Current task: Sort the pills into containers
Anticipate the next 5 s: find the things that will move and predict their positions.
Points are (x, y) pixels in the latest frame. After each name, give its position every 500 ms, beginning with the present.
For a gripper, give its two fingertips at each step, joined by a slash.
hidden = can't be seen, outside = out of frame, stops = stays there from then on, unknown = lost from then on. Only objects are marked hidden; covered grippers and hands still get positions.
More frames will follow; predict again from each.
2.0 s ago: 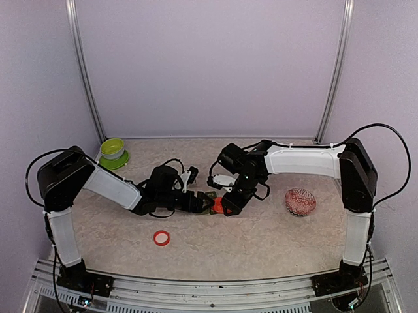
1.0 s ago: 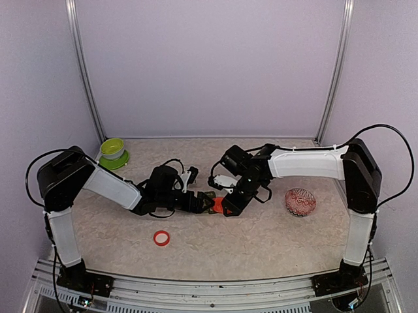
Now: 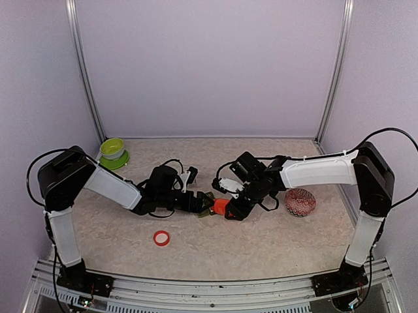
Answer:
orange pill bottle: (225, 207) (225, 208) (227, 206) (230, 203) (235, 201) (243, 198) (245, 198) (244, 199) (242, 200) (234, 200) (224, 200)
robot's left gripper: (197, 201)/(213, 203) (197, 201)/(213, 203) (198, 200)/(214, 203) (199, 197)/(215, 199) (195, 197)/(210, 200) (200, 184)/(212, 188) (218, 190)/(231, 199) (225, 191)/(235, 198) (227, 191)/(235, 198) (228, 191)/(233, 195) (226, 192)/(231, 196)
robot's right gripper: (227, 217)/(234, 207) (227, 217)/(234, 208) (228, 218)/(236, 208) (230, 217)/(237, 207) (233, 206)/(241, 195) (241, 211)/(247, 197) (240, 212)/(246, 197) (238, 212)/(244, 198) (237, 214)/(242, 199) (236, 214)/(241, 200) (230, 213)/(238, 192)

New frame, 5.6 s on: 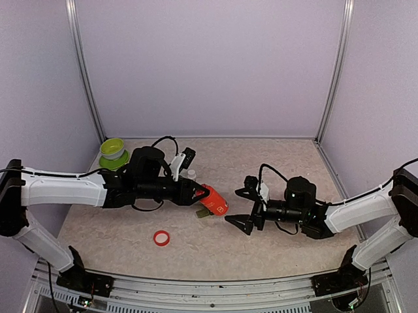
orange pill bottle: (213, 200) (199, 199) (188, 201) (184, 202) stops
robot's left gripper: (200, 190)/(208, 192) (176, 186)/(186, 189) (173, 192)/(185, 196) (172, 191)/(191, 198) (163, 186)/(186, 192) (163, 183)/(184, 189) (164, 182)/(184, 188) (164, 184)/(185, 189) (164, 184)/(184, 189) (157, 184)/(176, 186) (154, 183)/(173, 183)
robot's right gripper: (226, 218)/(236, 193) (219, 202)/(232, 187) (205, 202)/(219, 192) (205, 203)/(219, 195) (206, 204)/(219, 197) (210, 202)/(220, 198) (210, 202)/(218, 198) (212, 201)/(215, 200) (212, 200)/(214, 199) (197, 188)/(199, 186) (180, 182)/(183, 180)

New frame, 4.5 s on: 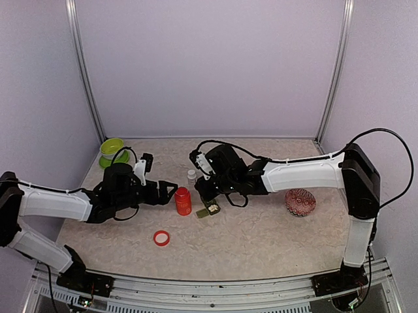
robot's right gripper: (197, 188)/(199, 186) (180, 182)/(183, 180) (179, 187)/(182, 185) (183, 190)/(189, 186) (206, 206)/(215, 200) (210, 207)/(218, 202) (211, 206)/(218, 202) (211, 209)/(217, 205) (212, 208)/(216, 205) stops

